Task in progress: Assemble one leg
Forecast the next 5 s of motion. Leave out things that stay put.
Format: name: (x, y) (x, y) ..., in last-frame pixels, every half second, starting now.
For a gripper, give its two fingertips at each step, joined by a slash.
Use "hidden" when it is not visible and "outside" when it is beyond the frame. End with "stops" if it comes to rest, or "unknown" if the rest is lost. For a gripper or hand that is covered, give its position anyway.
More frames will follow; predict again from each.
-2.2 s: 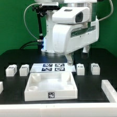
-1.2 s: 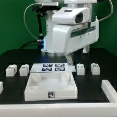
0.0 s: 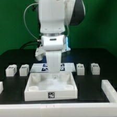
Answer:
white square tabletop: (51, 86) (51, 86) (50, 87) (52, 88) (64, 91) (79, 94) (81, 94) stops
robot gripper: (55, 79)/(55, 69) (52, 82)/(52, 74) (52, 79)/(52, 77) (54, 80)/(54, 77) (64, 83)/(63, 80) (78, 86)/(77, 84) (80, 87)/(79, 83) (80, 90)/(78, 80) (80, 87)/(78, 76) (80, 82)/(78, 71) (90, 66)/(102, 60)

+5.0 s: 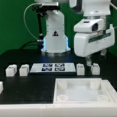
white table leg with tags: (95, 69) (95, 69) (95, 69) (96, 69) (96, 69) (96, 69) (96, 68) (94, 65) (89, 54) (88, 53) (87, 54)
robot gripper: (90, 66)/(102, 60) (89, 66)/(104, 61) (88, 66)/(106, 63) (88, 66)/(107, 65) (90, 68)/(104, 67) (92, 70)/(102, 69) (92, 70)/(100, 70) (90, 67)/(98, 67) (85, 56)/(94, 55) (83, 53)/(93, 51) (81, 53)/(93, 50)

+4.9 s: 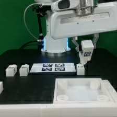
white table leg with tags: (86, 52) (91, 63) (101, 78) (103, 84) (103, 86) (103, 86) (103, 86) (103, 86) (103, 86) (104, 87) (105, 87)
robot gripper: (81, 50)/(92, 48) (85, 61)/(98, 59) (94, 75)/(108, 73) (96, 81)/(110, 78) (94, 84)/(112, 81) (91, 85)/(116, 81) (91, 83)/(116, 79) (92, 79)/(114, 75) (95, 84)/(111, 79) (96, 83)/(111, 83) (97, 81)/(112, 86)

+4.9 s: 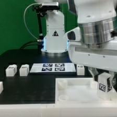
robot gripper: (97, 81)/(112, 86) (96, 82)/(113, 84) (94, 83)/(115, 82) (93, 84)/(116, 80) (95, 83)/(115, 82) (96, 81)/(114, 85) (97, 80)/(113, 87) (93, 85)/(116, 83) (96, 86)/(114, 83) (97, 84)/(113, 86) (97, 84)/(112, 86)

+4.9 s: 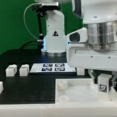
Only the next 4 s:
white square tabletop: (82, 94) (82, 94) (82, 94) (82, 94) (82, 94) (82, 94) (82, 94) (82, 93) (82, 92)
robot gripper: (97, 84)/(112, 86) (97, 83)/(112, 87) (101, 82)/(109, 88) (100, 83)/(112, 89) (94, 85)/(116, 87) (96, 85)/(116, 83) (98, 83)/(114, 85) (102, 84)/(110, 89) (104, 84)/(106, 90)

